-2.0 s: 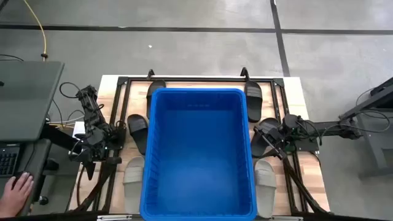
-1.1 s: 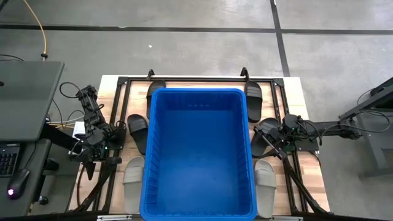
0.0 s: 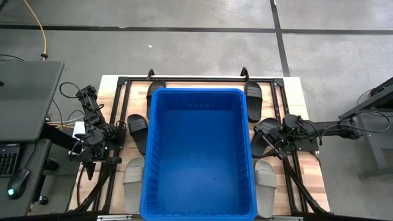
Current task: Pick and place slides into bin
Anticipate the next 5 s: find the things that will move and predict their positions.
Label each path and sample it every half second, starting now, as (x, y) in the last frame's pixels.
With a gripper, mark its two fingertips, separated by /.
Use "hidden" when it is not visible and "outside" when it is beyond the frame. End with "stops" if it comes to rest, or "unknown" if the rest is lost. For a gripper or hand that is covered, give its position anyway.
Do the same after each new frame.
robot's left gripper: (101, 182)/(89, 180) (101, 182)/(89, 180) (101, 182)/(89, 180) (107, 181)/(90, 182) (113, 179)/(97, 182) (101, 173)/(85, 178) (79, 149)/(64, 159) (83, 149)/(69, 160) (87, 148)/(72, 159) (88, 149)/(73, 161) (90, 152)/(76, 164)
robot's right gripper: (258, 158)/(249, 148) (258, 158)/(249, 148) (258, 158)/(249, 148) (256, 156)/(248, 145) (255, 154)/(247, 143) (264, 152)/(255, 151) (294, 134)/(277, 134) (297, 124)/(279, 126) (283, 128)/(276, 127) (273, 146)/(274, 144) (271, 148)/(273, 145)

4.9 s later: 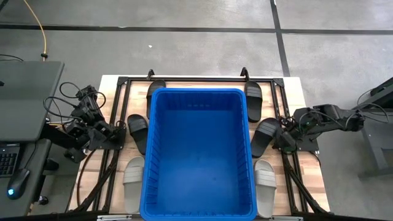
robot's left gripper: (90, 152)/(76, 164) (91, 154)/(77, 165) (91, 154)/(78, 165) (93, 156)/(79, 166) (93, 157)/(80, 167) stops
robot's right gripper: (271, 148)/(273, 145) (269, 150)/(272, 147) (272, 162)/(276, 159) (278, 180)/(279, 179) (272, 206)/(272, 191) (273, 212)/(274, 197) (274, 214)/(276, 199) (273, 206)/(277, 193) (268, 192)/(273, 180) (266, 186)/(271, 175) (266, 176)/(270, 171)

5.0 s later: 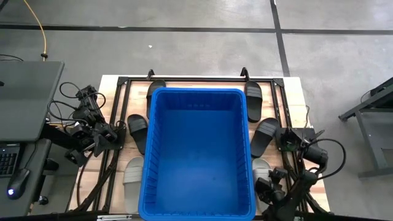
white slide sandal: (263, 187) (266, 193) (268, 204) (269, 215) (263, 218) (247, 208) (229, 189) (218, 171) (206, 153) (198, 133) (192, 125)
robot's left gripper: (95, 158)/(79, 168) (95, 159)/(80, 168) (91, 154)/(74, 162) (84, 150)/(67, 158) (88, 126)/(73, 140) (116, 114)/(101, 125) (130, 115)/(120, 126) (132, 128)/(117, 133) (143, 128)/(132, 127) (159, 139)/(152, 135) (176, 150)/(175, 145)
robot's right gripper: (266, 176)/(270, 171) (274, 183)/(274, 183) (281, 204)/(281, 204) outside (263, 219)/(263, 219) (249, 197)/(249, 197) (223, 175)/(223, 175) (219, 167)/(219, 167) (209, 140)/(209, 140) (202, 118)/(202, 118) (195, 111)/(195, 111)

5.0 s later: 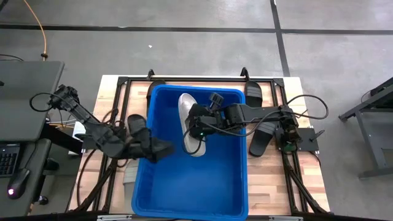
white slide sandal: (192, 125) (188, 138) (184, 143) (184, 147) (187, 148) (184, 157) (179, 168) (177, 171) (176, 173) stops
robot's left gripper: (176, 150)/(175, 145) (181, 144)/(181, 138) (181, 146)/(182, 142) (183, 148)/(183, 148) (182, 155)/(182, 155) (174, 175)/(174, 175) (172, 175)/(171, 176) (170, 175)/(169, 177) (170, 177)/(169, 179) (169, 180)/(168, 182) (171, 177)/(169, 179)
robot's right gripper: (195, 111)/(195, 111) (190, 123)/(190, 123) (185, 127)/(185, 127) (183, 130)/(183, 130) (196, 135)/(199, 127) (215, 135)/(219, 122) (213, 147)/(211, 137) (204, 150)/(201, 140) (192, 152)/(191, 143) (189, 145)/(188, 137) (188, 146)/(188, 146)

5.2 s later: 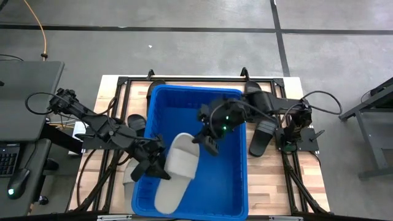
white slide sandal: (177, 173) (203, 152) (191, 129) (181, 112) (182, 112) (185, 119) (187, 121) (189, 123) stops
robot's left gripper: (173, 173)/(170, 179) (169, 154)/(165, 165) (152, 123)/(149, 131) (147, 113)/(146, 121) (146, 106)/(146, 115) (146, 105)/(146, 116) (145, 105)/(145, 116) (145, 105)/(145, 116) (145, 105)/(145, 116) (145, 106)/(145, 117) (146, 116)/(143, 128)
robot's right gripper: (194, 143)/(194, 143) (211, 134)/(211, 134) (206, 112)/(206, 112) (202, 107)/(202, 107) (193, 114)/(193, 114) (203, 117)/(203, 117) (207, 118)/(207, 118) (209, 124)/(209, 124) (210, 127)/(210, 127) (207, 126)/(215, 127) (202, 131)/(211, 129)

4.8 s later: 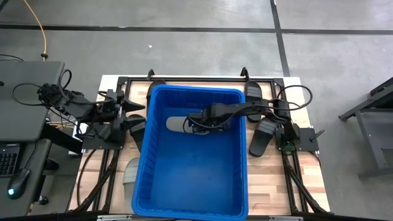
robot's left gripper: (145, 109)/(145, 121) (142, 129)/(135, 141) (144, 129)/(142, 140) (143, 141)/(142, 152) (117, 174)/(113, 188) (120, 174)/(119, 188) (127, 177)/(127, 190) (132, 175)/(133, 188) (135, 173)/(136, 185) (132, 167)/(132, 175) (130, 179)/(130, 179)
robot's right gripper: (205, 130)/(213, 130) (197, 128)/(206, 124) (187, 150)/(192, 140) (208, 177)/(211, 164) (218, 175)/(223, 163) (219, 167)/(225, 157) (225, 173)/(231, 162) stops

